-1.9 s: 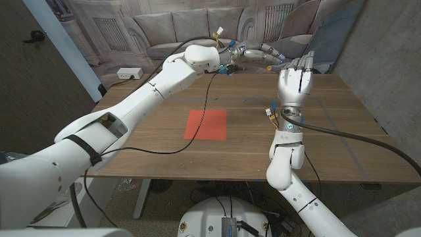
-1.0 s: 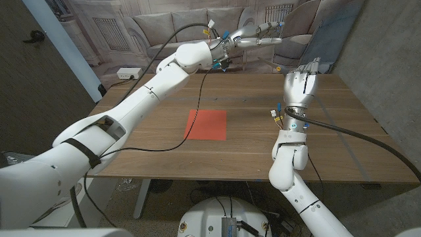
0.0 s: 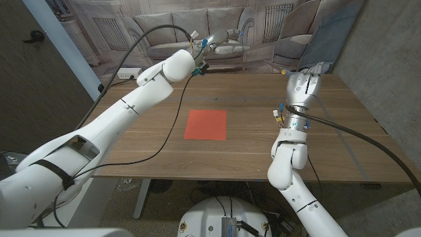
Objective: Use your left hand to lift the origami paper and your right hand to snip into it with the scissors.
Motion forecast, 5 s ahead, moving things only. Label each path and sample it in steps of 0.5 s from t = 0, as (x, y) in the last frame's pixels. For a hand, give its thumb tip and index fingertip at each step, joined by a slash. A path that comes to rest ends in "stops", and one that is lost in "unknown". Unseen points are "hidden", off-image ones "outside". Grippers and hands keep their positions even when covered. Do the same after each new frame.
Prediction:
grey and yellow scissors: (288, 74) (286, 74) (284, 75) (282, 75) (281, 75) (280, 76) (279, 77) (278, 78) stops
left robot hand: (249, 48)/(241, 32) (236, 67)/(226, 55) (223, 81)/(219, 74) (215, 89)/(209, 82) (207, 94)/(199, 88) (202, 99)/(195, 93) (197, 105)/(190, 98) (195, 110)/(187, 103) (197, 114)/(190, 105) (198, 116)/(192, 106) (199, 116)/(194, 106)
right robot hand: (293, 80)/(299, 71) (291, 80)/(297, 71) (288, 81)/(295, 72) (287, 81)/(294, 72) (285, 82)/(293, 72) (284, 83)/(293, 73) (283, 84)/(292, 75) (283, 86)/(291, 76) stops

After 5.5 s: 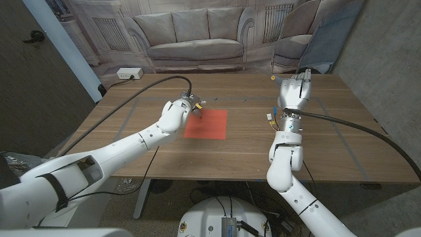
red origami paper: (206, 124) (207, 121) (205, 119) (204, 118) (211, 102) (218, 87) (225, 74) (231, 68) (235, 63) (238, 61) (240, 62)
grey and yellow scissors: (278, 80) (278, 80) (276, 79) (276, 78) (277, 78) (278, 79) (279, 82) (280, 85) (281, 89) (278, 90) (275, 91)
left robot hand: (200, 117)/(197, 107) (201, 115)/(199, 105) (199, 112)/(199, 104) (199, 110)/(200, 104) (203, 97)/(205, 91) (207, 85)/(210, 79) (212, 75)/(215, 70) (217, 66)/(220, 62) (221, 58)/(224, 54) (227, 52)/(230, 49) (234, 49)/(237, 47)
right robot hand: (282, 88)/(291, 78) (282, 88)/(291, 78) (280, 87)/(289, 77) (280, 86)/(289, 76) (281, 86)/(289, 77) (282, 89)/(289, 79) (284, 95)/(289, 85) (284, 100)/(289, 90) (284, 104)/(288, 94) (281, 104)/(285, 96) (278, 103)/(282, 97)

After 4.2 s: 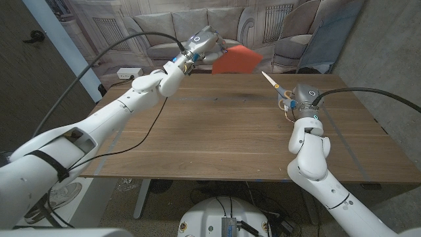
grey and yellow scissors: (280, 90) (277, 91) (274, 92) (267, 93) (264, 92) (264, 92) (264, 93) (263, 93) (262, 93) stops
left robot hand: (223, 53)/(226, 50) (230, 51)/(233, 48) (236, 48)/(239, 46) (235, 46)/(238, 44) (231, 40)/(233, 37) (229, 39)/(231, 36) (229, 40)/(231, 37) (231, 42)/(232, 39) stops
right robot hand: (283, 104)/(287, 95) (280, 104)/(284, 96) (277, 103)/(281, 97) (269, 104)/(273, 99) (266, 105)/(271, 99) (266, 106)/(270, 100) (266, 107)/(270, 101) (265, 108)/(269, 101) (263, 106)/(267, 101) (261, 105)/(265, 100) (259, 102)/(263, 100)

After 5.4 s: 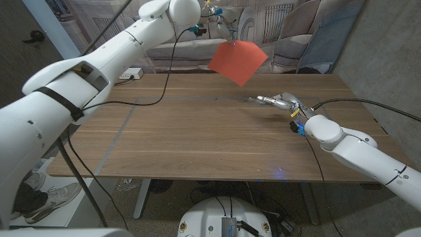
red origami paper: (237, 61) (238, 61) (240, 60) (240, 59) (240, 59) (238, 59) (233, 57) stops
grey and yellow scissors: (259, 99) (259, 97) (257, 93) (261, 85) (254, 88) (251, 91) (255, 95) (259, 97) (257, 95) (256, 92) (256, 91)
left robot hand: (234, 44)/(235, 41) (234, 44)/(235, 41) (235, 42)/(236, 39) (235, 41)/(236, 38) (234, 42)/(236, 38) (232, 41)/(234, 38) (228, 39)/(230, 35) (223, 37)/(225, 33) (223, 37)/(225, 34) (225, 38)/(226, 35) (226, 38)/(228, 34)
right robot hand: (257, 98)/(260, 101) (258, 96)/(261, 99) (259, 100)/(261, 96) (263, 102)/(265, 93) (257, 103)/(260, 96) (254, 105)/(258, 100) (258, 108)/(261, 103) (261, 110)/(264, 105) (260, 108)/(263, 104) (257, 105)/(260, 102) (255, 101)/(259, 103)

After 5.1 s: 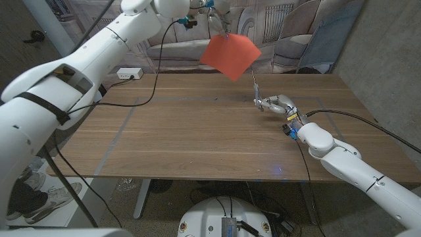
grey and yellow scissors: (257, 90) (257, 91) (256, 90) (255, 89) (253, 89) (252, 90) (251, 90) (251, 89) (249, 88) (244, 88) (247, 84)
right robot hand: (255, 101)/(259, 103) (254, 100)/(255, 106) (252, 99)/(253, 106) (251, 97)/(252, 105) (249, 98)/(252, 104) (247, 100)/(253, 105) (246, 101)/(252, 105) (246, 100)/(251, 104) (245, 99)/(250, 101) (247, 101)/(251, 95) (246, 97)/(250, 95)

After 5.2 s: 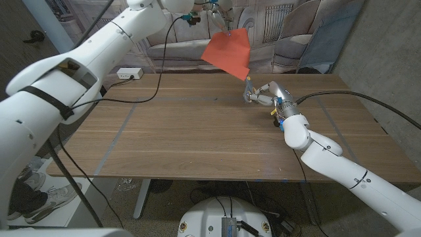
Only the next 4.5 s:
red origami paper: (229, 53) (230, 51) (232, 50) (232, 47) (232, 43) (236, 38) (237, 42) (237, 45) (237, 48) (239, 49)
left robot hand: (228, 34)/(230, 31) (229, 34)/(231, 31) (231, 34)/(233, 31) (233, 30)/(235, 27) (234, 26)/(237, 22) (235, 23)/(237, 20) (235, 25)/(237, 22) (234, 28)/(236, 24) stops
right robot hand: (245, 95)/(250, 94) (245, 94)/(249, 96) (244, 92)/(249, 98) (244, 93)/(248, 99) (244, 93)/(247, 99) (243, 93)/(246, 99) (240, 95)/(245, 100) stops

